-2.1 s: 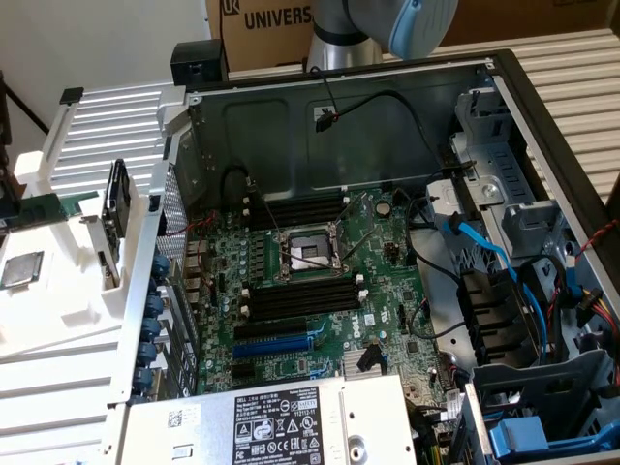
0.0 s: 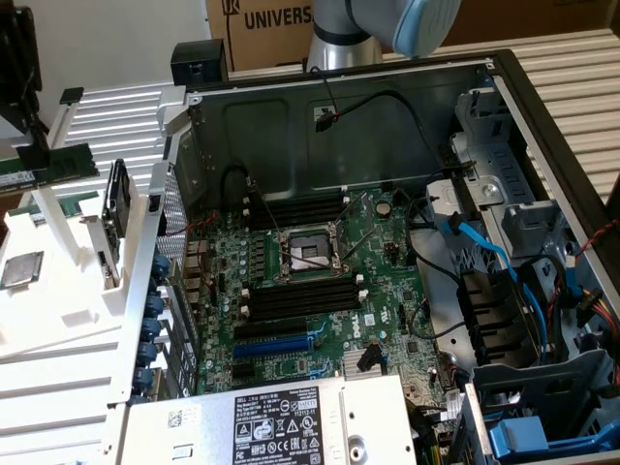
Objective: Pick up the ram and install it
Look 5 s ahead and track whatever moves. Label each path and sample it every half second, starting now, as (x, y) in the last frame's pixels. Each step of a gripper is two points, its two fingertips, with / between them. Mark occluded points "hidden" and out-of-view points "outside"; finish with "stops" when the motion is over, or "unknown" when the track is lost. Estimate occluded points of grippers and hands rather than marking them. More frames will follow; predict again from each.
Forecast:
green RAM stick: (26, 171) (41, 164) (56, 157) (74, 151) (99, 145) (117, 142) (128, 141) (142, 140) (159, 137) (177, 135) (198, 133)
black robot gripper: (35, 170)/(37, 164) (52, 162)/(53, 156) (68, 154)/(70, 148) (87, 146)/(89, 140) (113, 140)/(115, 135) (132, 138)/(134, 132) (143, 136)/(145, 130) (157, 134)/(159, 128) (175, 132)/(177, 127) (193, 130)/(195, 125) (215, 129)/(216, 124)

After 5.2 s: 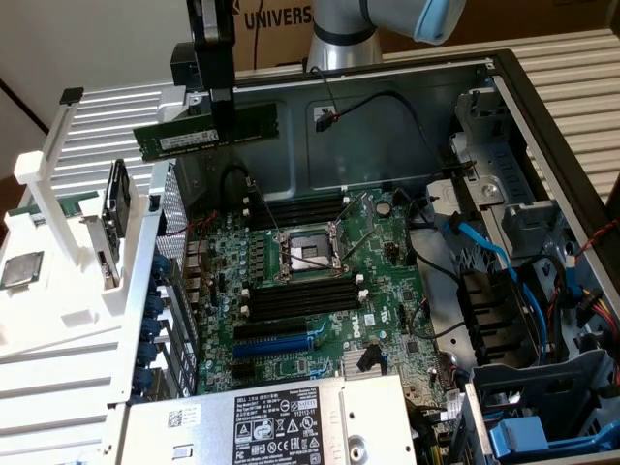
green RAM stick: (206, 133) (230, 129) (252, 127) (274, 125) (282, 130) (291, 134) (299, 139) (304, 144) (304, 149) (304, 154) (304, 158)
black robot gripper: (224, 128)/(225, 123) (248, 125)/(249, 120) (271, 123)/(272, 118) (294, 121)/(294, 116) (303, 126)/(302, 121) (311, 131)/(310, 126) (319, 136)/(318, 131) (324, 141)/(323, 136) (324, 146)/(323, 141) (324, 151)/(323, 146) (323, 155)/(322, 150)

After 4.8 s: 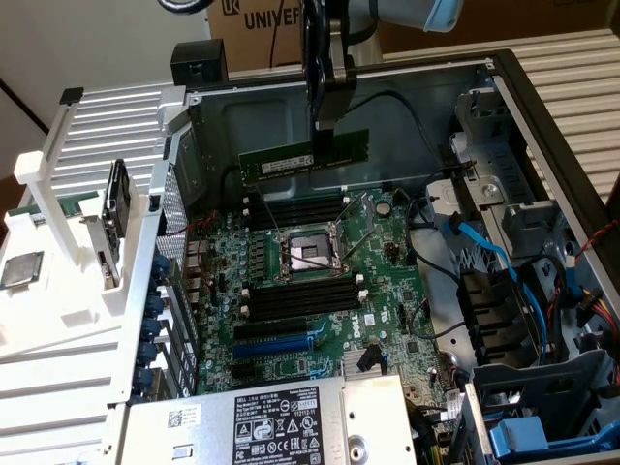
green RAM stick: (304, 157) (304, 159) (303, 162) (303, 164) (302, 167) (303, 171) (303, 174) (303, 178) (303, 181) (302, 183) (302, 187)
black robot gripper: (324, 154)/(323, 149) (323, 156)/(322, 151) (323, 158)/(322, 154) (323, 161)/(322, 156) (323, 163)/(322, 158) (323, 167)/(322, 162) (323, 171)/(322, 166) (324, 175)/(323, 170) (323, 178)/(322, 173) (321, 180)/(320, 175) (320, 184)/(319, 179)

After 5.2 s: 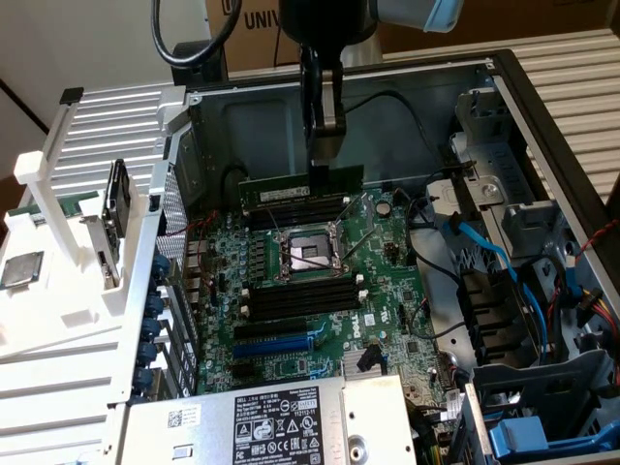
green RAM stick: (301, 188) (300, 196) (301, 204) (301, 209) (301, 213) (301, 216) (301, 220) (301, 225) (301, 232) (301, 238) (301, 243)
black robot gripper: (320, 185)/(319, 180) (319, 193)/(318, 188) (319, 201)/(318, 196) (319, 206)/(318, 201) (319, 210)/(318, 205) (319, 213)/(318, 208) (320, 217)/(319, 213) (321, 222)/(320, 218) (322, 229)/(321, 224) (322, 235)/(321, 230) (322, 240)/(321, 235)

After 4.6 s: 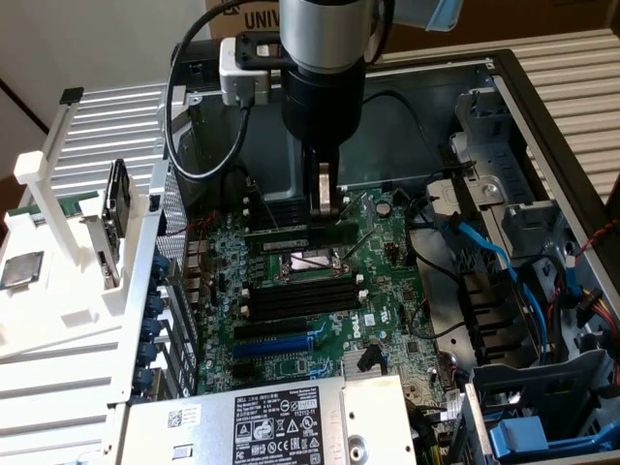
green RAM stick: (301, 239) (301, 244) (301, 248) (301, 252) (301, 254) (301, 256) (301, 259) (300, 260) (300, 261) stops
black robot gripper: (322, 236)/(321, 232) (322, 241)/(321, 236) (323, 245)/(322, 240) (323, 250)/(322, 245) (323, 252)/(322, 248) (323, 254)/(322, 250) (323, 257)/(322, 252) (322, 258)/(322, 253) (322, 259)/(321, 254) stops

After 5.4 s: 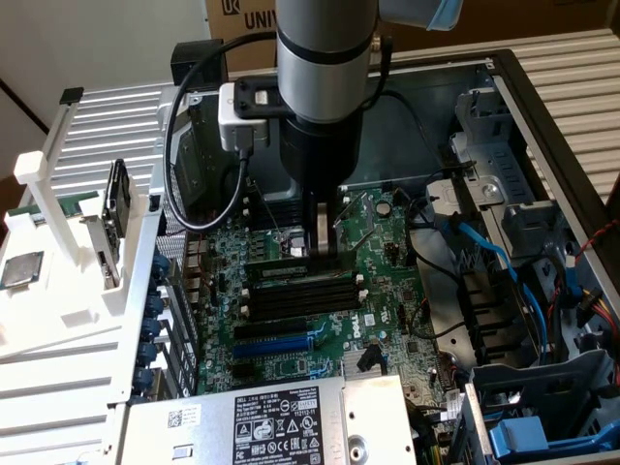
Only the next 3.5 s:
green RAM stick: (300, 267) (301, 270) (301, 272) (301, 274) (301, 276) stops

